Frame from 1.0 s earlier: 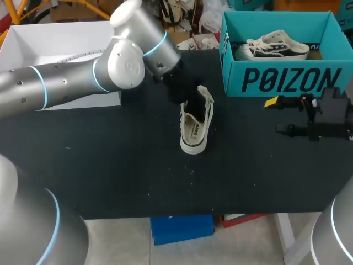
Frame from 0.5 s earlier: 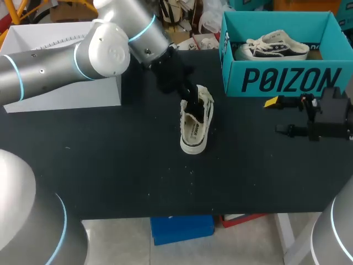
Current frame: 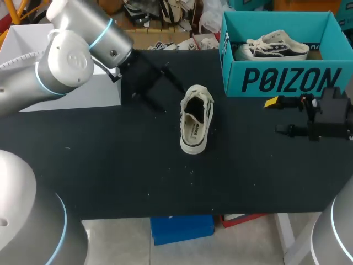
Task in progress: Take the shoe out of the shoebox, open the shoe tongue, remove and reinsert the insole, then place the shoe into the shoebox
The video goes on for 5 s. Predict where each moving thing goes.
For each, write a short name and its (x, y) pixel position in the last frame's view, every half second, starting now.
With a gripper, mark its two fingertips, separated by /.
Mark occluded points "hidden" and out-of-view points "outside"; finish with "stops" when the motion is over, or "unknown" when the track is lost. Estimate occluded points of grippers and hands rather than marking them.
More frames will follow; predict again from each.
black and white canvas sneaker: (196, 120) (196, 120) (196, 120) (196, 120) (196, 120) (196, 120) (196, 120) (196, 120) (195, 116) (191, 95) (187, 74)
robot's left gripper: (184, 94)/(169, 109) (185, 97)/(165, 118) (174, 88)/(158, 111) (173, 83)/(150, 100) (183, 92)/(157, 99) (190, 103)/(168, 106) (184, 113)/(169, 113) (185, 116)/(172, 117) (183, 115)/(182, 115) (186, 104)/(186, 104) (179, 76)/(178, 77)

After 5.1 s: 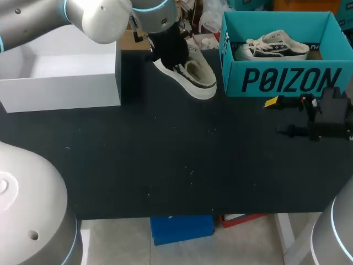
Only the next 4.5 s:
black and white canvas sneaker: (186, 70) (131, 55) (84, 51) (64, 53) (55, 50) (58, 57) (63, 67) (60, 75) (60, 81) (60, 81)
robot's left gripper: (176, 69)/(176, 70) (130, 49)/(130, 49) (80, 56)/(80, 57) (62, 57)/(61, 58) (50, 52)/(50, 53) (62, 60)/(62, 61) (62, 72)/(61, 72) (58, 80)/(58, 80) (61, 70)/(60, 75) (71, 52)/(68, 67)

